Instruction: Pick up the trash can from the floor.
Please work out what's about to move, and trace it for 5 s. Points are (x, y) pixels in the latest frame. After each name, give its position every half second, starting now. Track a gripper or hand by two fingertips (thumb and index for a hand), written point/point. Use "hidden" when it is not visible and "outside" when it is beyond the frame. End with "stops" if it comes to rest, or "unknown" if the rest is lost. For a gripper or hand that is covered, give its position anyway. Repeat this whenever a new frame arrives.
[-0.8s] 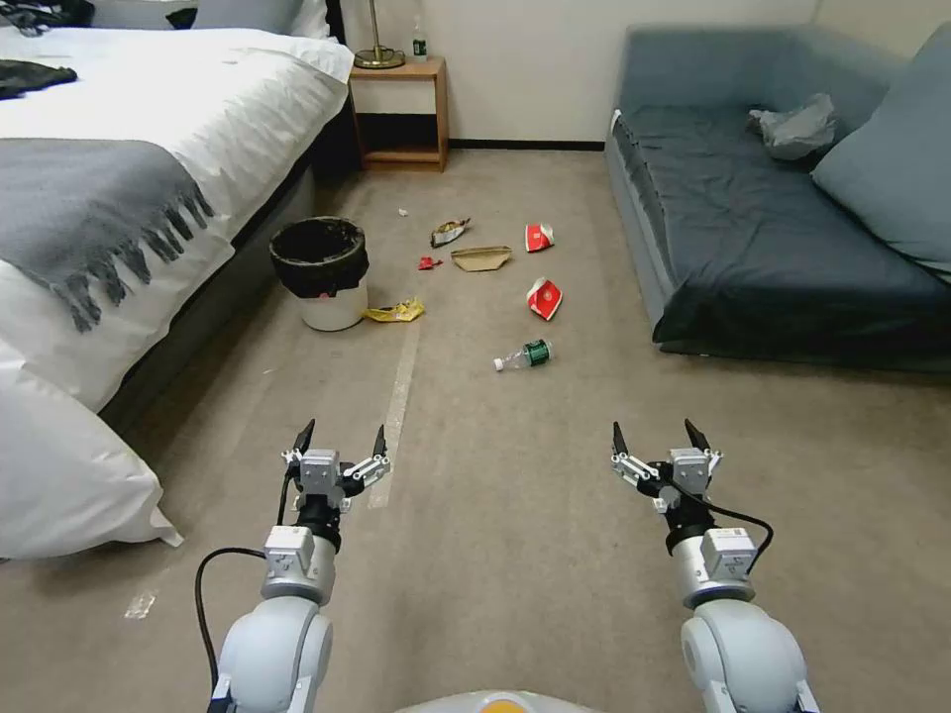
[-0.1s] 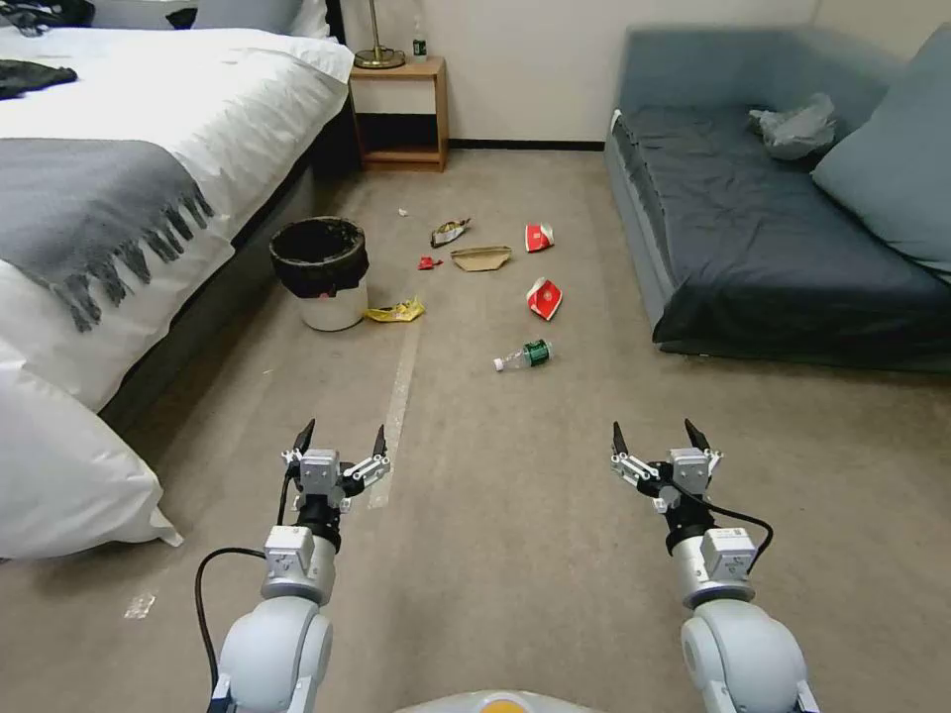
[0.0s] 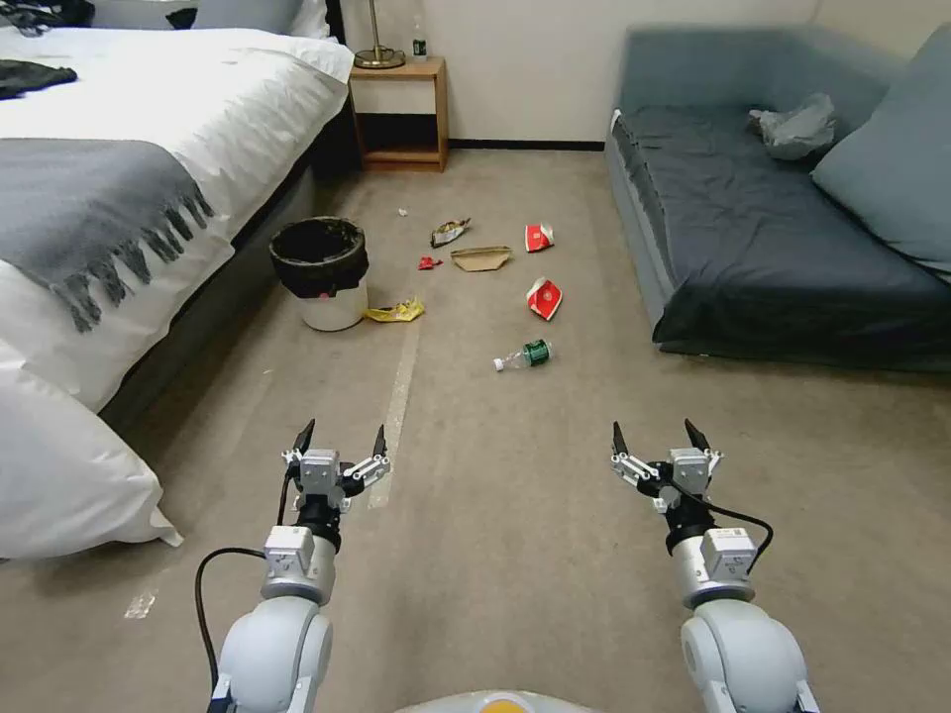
white trash can with black liner: (321, 273) (322, 273) (322, 273) (321, 273) (324, 273) (371, 266) (422, 260) (422, 260) (423, 263) (421, 284) (418, 312)
yellow snack wrapper: (395, 312) (396, 312) (396, 312) (395, 312) (398, 312) (437, 308) (483, 306) (484, 306) (486, 309) (486, 334) (489, 364)
hand on the left: outside outside outside outside outside outside (82, 40)/(74, 50) (84, 39)/(75, 50) (71, 40)/(68, 50) (58, 37)/(50, 50) (40, 49)/(34, 65)
hand on the right: outside outside outside outside outside (2, 45)/(9, 52) (89, 30)/(97, 40) (91, 33)/(100, 43) (94, 46)/(103, 55) (71, 42)/(85, 55) (54, 55)/(62, 67)
robot's left gripper: (315, 421)/(383, 424) (313, 423)/(381, 425) (239, 442)/(310, 429) (211, 449)/(282, 434) (211, 445)/(281, 429) (213, 445)/(283, 430) (215, 444)/(284, 429) stops
robot's right gripper: (687, 416)/(616, 418) (687, 417)/(616, 419) (707, 513)/(632, 512) (710, 511)/(636, 509) (708, 508)/(635, 506) (708, 506)/(636, 504) (710, 497)/(638, 496) stops

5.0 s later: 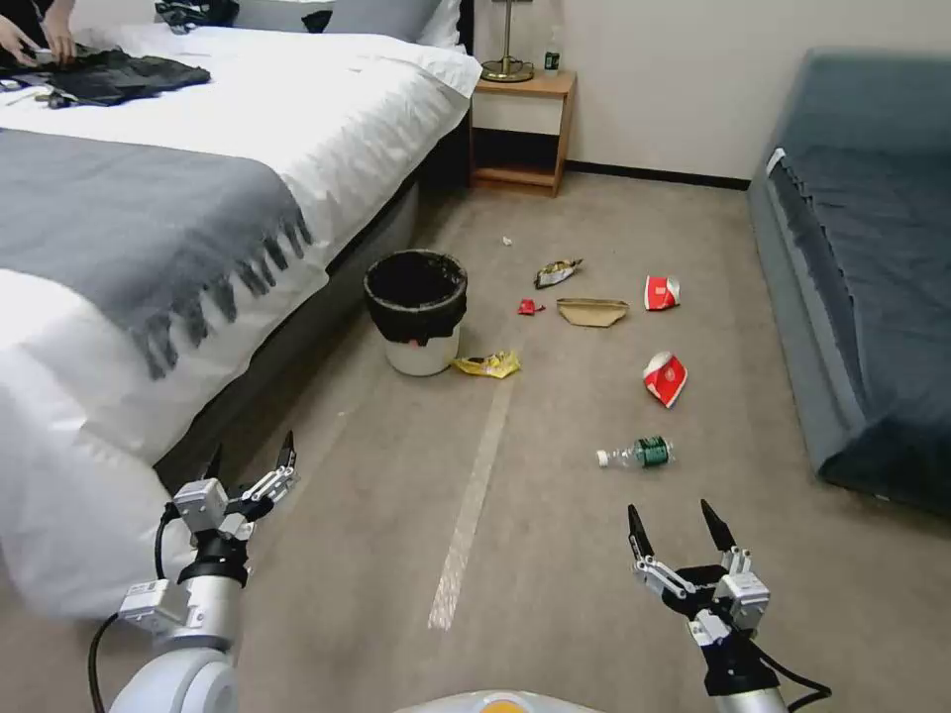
white trash can with black liner: (418, 312) (411, 348) (404, 385) (394, 429) (392, 444) stops
yellow snack wrapper: (489, 364) (489, 405) (489, 446) (488, 495) (489, 511) stops
hand on the right: (54, 55)/(62, 67) (30, 58)/(38, 68) (6, 62)/(14, 70) outside outside outside outside outside outside outside outside
robot's left gripper: (222, 445)/(291, 430) (223, 447)/(292, 432) (225, 448)/(294, 433) (226, 447)/(294, 432) (229, 438)/(294, 420) (247, 405)/(303, 385) (259, 424)/(308, 398) (279, 416)/(326, 395) (308, 426)/(350, 412) (328, 423)/(344, 418) (335, 421)/(337, 420)
robot's right gripper: (705, 497)/(634, 502) (705, 498)/(634, 502) (705, 496)/(634, 501) (703, 495)/(633, 500) (700, 494)/(630, 501) (705, 502)/(634, 509) (678, 498)/(611, 508) (674, 495)/(608, 503) (680, 493)/(615, 500) stops

